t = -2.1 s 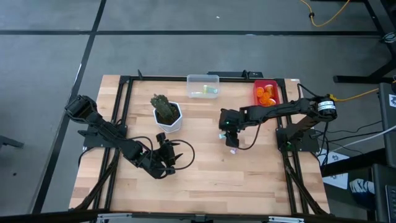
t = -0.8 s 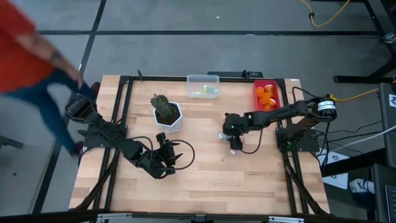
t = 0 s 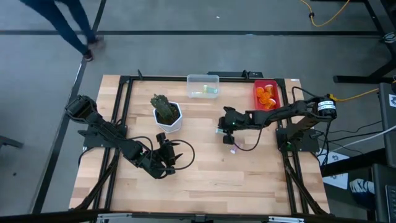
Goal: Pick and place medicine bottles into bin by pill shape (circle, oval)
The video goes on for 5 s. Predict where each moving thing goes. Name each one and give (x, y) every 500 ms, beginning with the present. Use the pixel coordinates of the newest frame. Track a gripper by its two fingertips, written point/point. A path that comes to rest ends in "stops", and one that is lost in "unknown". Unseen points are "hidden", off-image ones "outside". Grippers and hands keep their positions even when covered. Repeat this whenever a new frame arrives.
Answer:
light blue medicine bottle: (221, 131) (221, 132) (221, 132) (221, 132) (215, 114) (208, 91) (202, 82) (197, 83) stops
robot's right gripper: (218, 128)/(218, 126) (216, 128)/(217, 124) (222, 135)/(223, 127) (222, 137)/(223, 129) (219, 134)/(220, 130) (205, 105)/(206, 101) (202, 83)/(205, 79) (208, 87)/(212, 81) (237, 124)/(240, 119) (237, 149)/(236, 142) (238, 152)/(235, 145)

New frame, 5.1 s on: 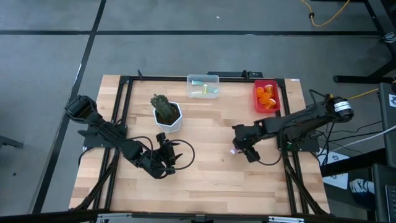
pink medicine bottle: (235, 149) (233, 147) (230, 142) (213, 118) (210, 94) (203, 83) (198, 83) (197, 87) stops
robot's left gripper: (180, 144)/(183, 153) (180, 144)/(183, 153) (180, 144)/(183, 153) (180, 144)/(183, 153) (180, 144)/(183, 153) (180, 144)/(183, 152) (180, 144)/(183, 152) (180, 144)/(183, 153) (180, 144)/(183, 153) (178, 155)/(178, 164) (163, 144)/(161, 154)
robot's right gripper: (239, 153)/(236, 146) (237, 150)/(234, 144) (230, 147)/(231, 142) (212, 122)/(213, 118) (209, 94)/(211, 92) (199, 86)/(201, 84) (196, 86)/(200, 82) (204, 90)/(207, 86) (217, 106)/(219, 102) (226, 119)/(229, 115) (236, 123)/(237, 118)

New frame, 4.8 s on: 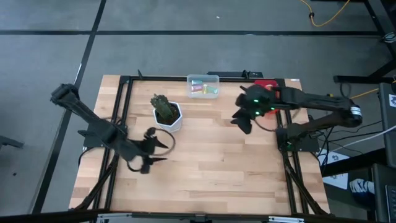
robot's left gripper: (170, 148)/(169, 158) (156, 139)/(153, 149) (157, 133)/(154, 142) (159, 135)/(155, 144) (161, 130)/(159, 139) stops
robot's right gripper: (231, 123)/(232, 118) (240, 128)/(240, 122) (236, 132)/(236, 126) (233, 132)/(233, 126) (242, 130)/(241, 124) (246, 130)/(245, 124) (246, 130)/(246, 124) (242, 134)/(242, 128) stops

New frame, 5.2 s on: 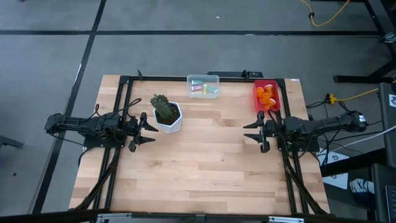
robot's right gripper: (244, 135)/(243, 128) (246, 134)/(246, 128) (251, 132)/(250, 125) (251, 132)/(250, 125) (249, 126)/(250, 119) stops

